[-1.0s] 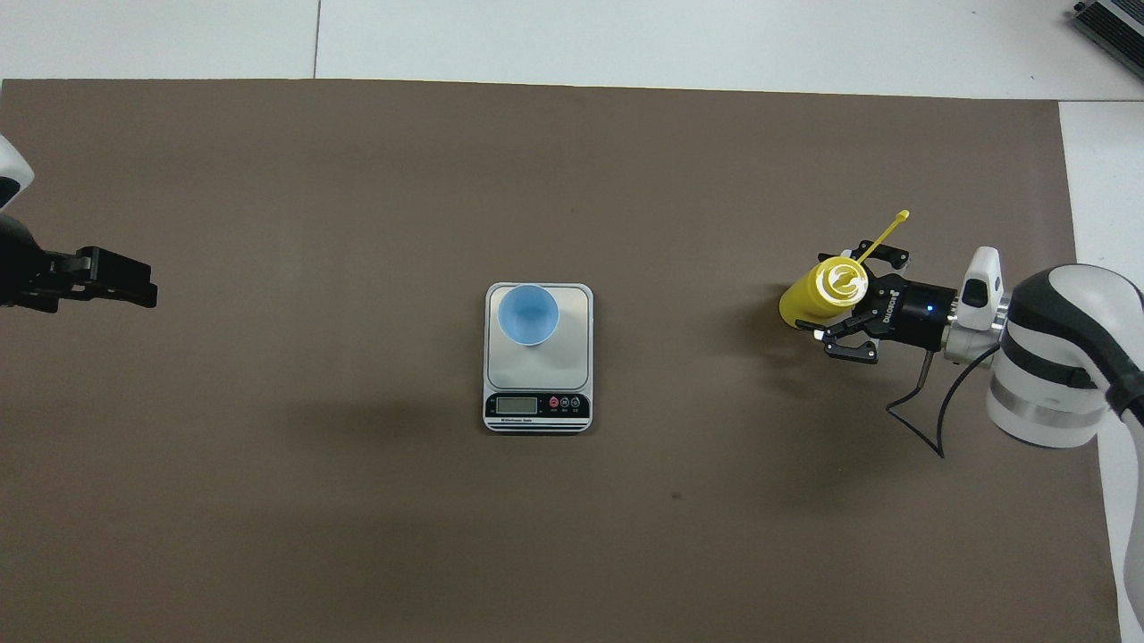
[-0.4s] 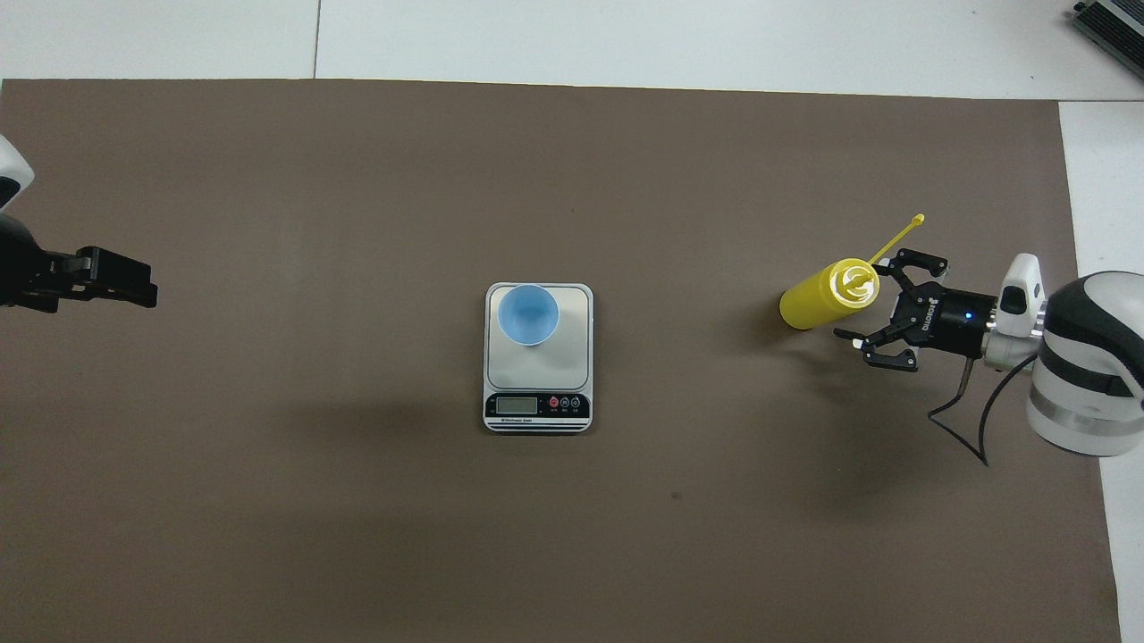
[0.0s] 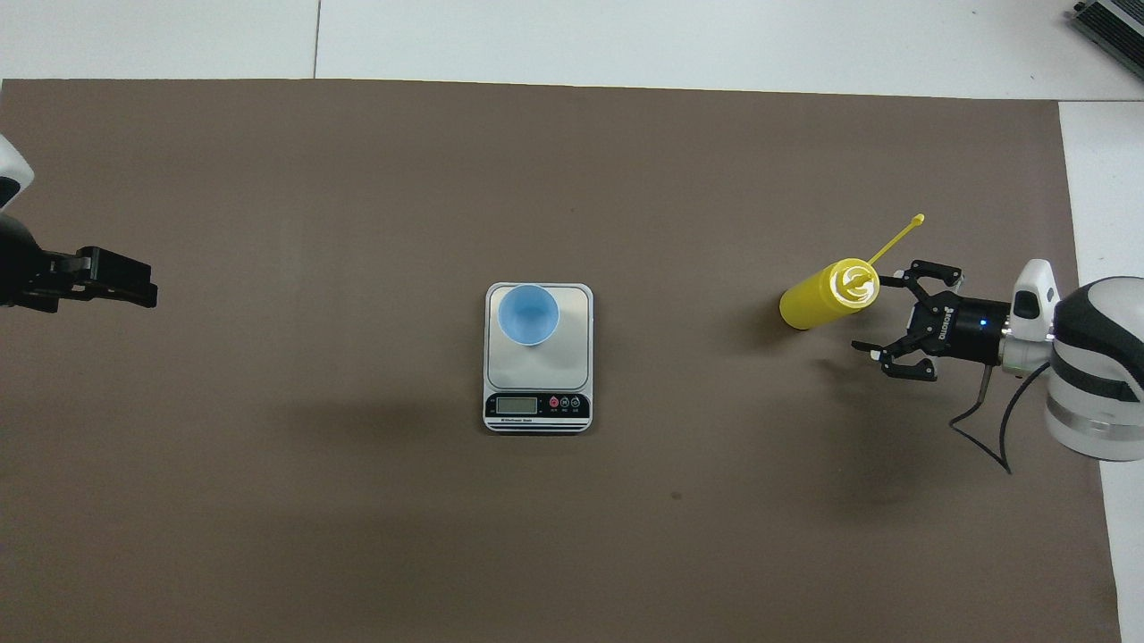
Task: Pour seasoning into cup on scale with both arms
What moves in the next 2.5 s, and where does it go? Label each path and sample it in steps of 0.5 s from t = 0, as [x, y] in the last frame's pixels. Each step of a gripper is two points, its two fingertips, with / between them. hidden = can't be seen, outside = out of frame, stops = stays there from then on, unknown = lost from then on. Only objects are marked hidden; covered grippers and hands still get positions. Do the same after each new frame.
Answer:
robot's right gripper: [890, 295]/[875, 354] [953, 292]/[926, 348] [985, 291]/[931, 332] [1010, 301]/[930, 311] [1057, 284]/[961, 280] [1060, 282]/[964, 276]

